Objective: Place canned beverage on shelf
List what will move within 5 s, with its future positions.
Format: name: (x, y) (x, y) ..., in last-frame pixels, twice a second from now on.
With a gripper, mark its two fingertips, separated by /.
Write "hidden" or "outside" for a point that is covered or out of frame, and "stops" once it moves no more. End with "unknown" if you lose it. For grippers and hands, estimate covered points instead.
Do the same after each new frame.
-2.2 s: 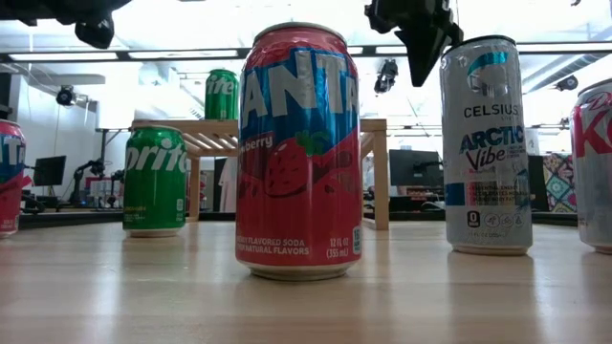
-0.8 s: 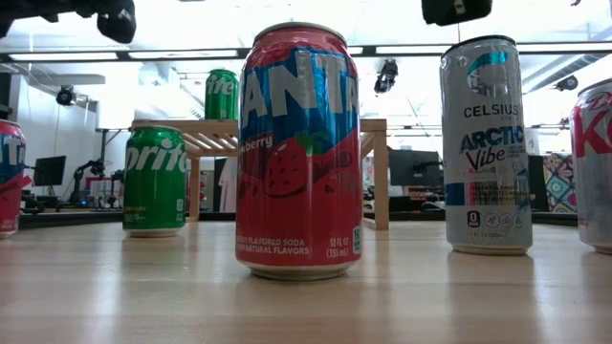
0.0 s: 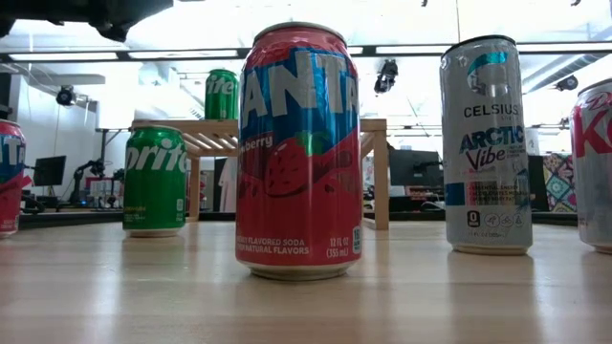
robot's left gripper: (171, 3)/(171, 3) (171, 1)/(171, 1) outside (180, 7)/(180, 7) outside outside outside outside outside stops
robot's right gripper: outside (269, 41)/(269, 41) outside outside outside outside (424, 2)/(424, 2) outside outside/(484, 7) outside/(494, 17) outside/(517, 13)

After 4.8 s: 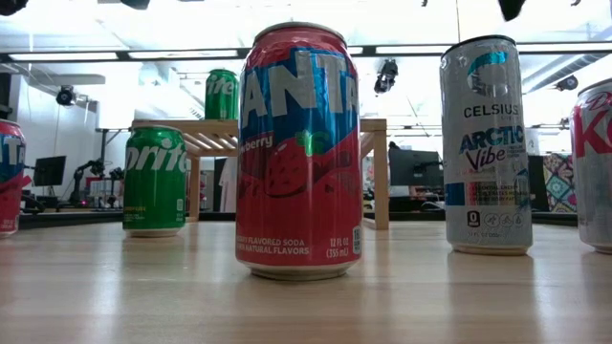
robot's right gripper: outside/(513, 13) outside/(551, 21) outside outside outside outside outside outside outside/(572, 12) outside outside

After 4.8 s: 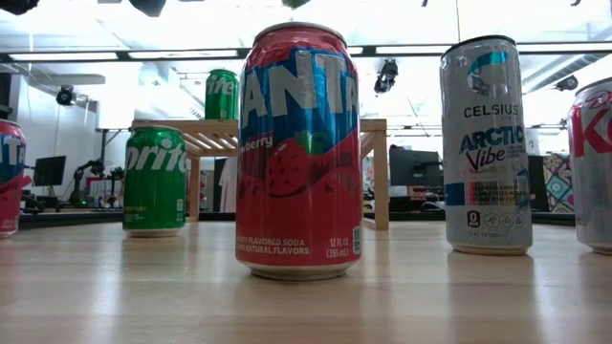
green Sprite can: (295, 1) (278, 6) (261, 11) (247, 11) (236, 9) (204, 3) (189, 15) (195, 41) (199, 62) (203, 76) (201, 81)
robot's left gripper: outside outside (256, 22)/(245, 6) (272, 29)/(270, 20) (265, 37)/(269, 35) outside (205, 24)/(213, 8) (211, 61)/(219, 46) (215, 75)/(223, 61) (217, 88)/(228, 77) (212, 95)/(225, 87)
robot's right gripper: outside (302, 6)/(310, 21) outside/(290, 10) outside outside outside outside outside/(344, 0) outside/(344, 8) stops

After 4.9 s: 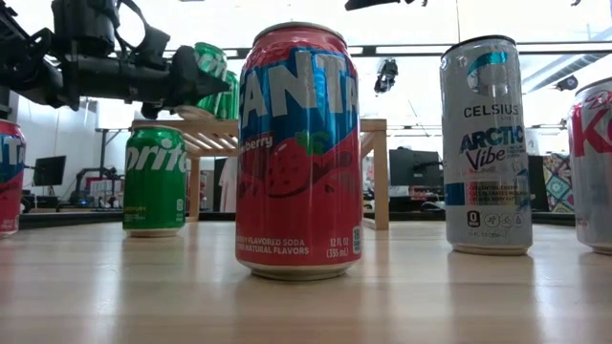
robot's left gripper: (213, 94)/(226, 85) (213, 98)/(227, 89) (212, 104)/(228, 96) (212, 104)/(228, 95) (210, 102)/(228, 90) (205, 92)/(222, 78) (195, 80)/(211, 65) (196, 62)/(209, 44) (198, 35)/(213, 21) (183, 24)/(190, 11) (172, 57)/(172, 57)

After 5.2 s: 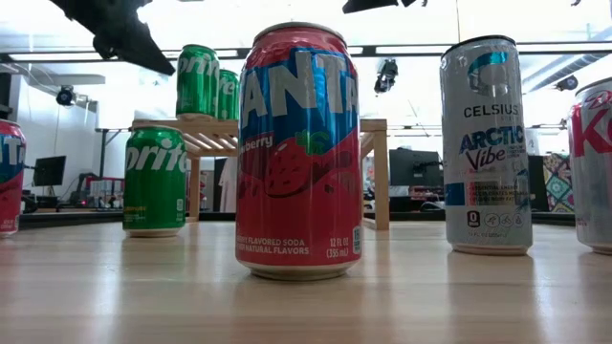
green Sprite can: (197, 83) (208, 84) (213, 85) stops
robot's left gripper: (173, 72)/(174, 72) (189, 72)/(189, 72) (191, 81)/(191, 81) (183, 63)/(183, 63) (197, 21)/(197, 21) outside outside outside outside outside outside
robot's right gripper: outside/(342, 11) outside/(342, 12) outside/(343, 14) outside/(345, 16) outside/(345, 17) outside/(344, 15) outside/(340, 3) outside outside outside (269, 5)/(269, 5)

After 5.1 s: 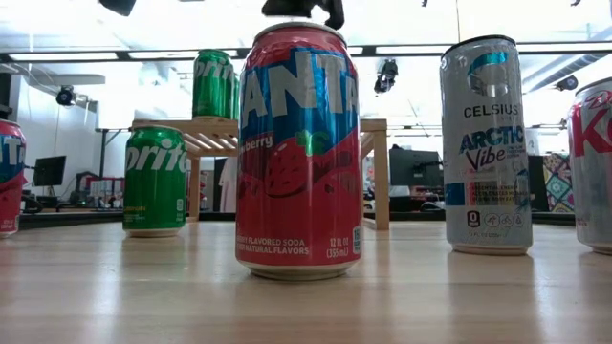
robot's right gripper: (267, 14)/(267, 14) (264, 39)/(264, 39) (266, 38)/(266, 38) (269, 53)/(269, 53) (269, 52)/(269, 52) (267, 41)/(267, 41) (271, 55)/(271, 55) (270, 32)/(270, 32) (293, 10)/(293, 10) (296, 1)/(296, 1) (293, 14)/(293, 14)

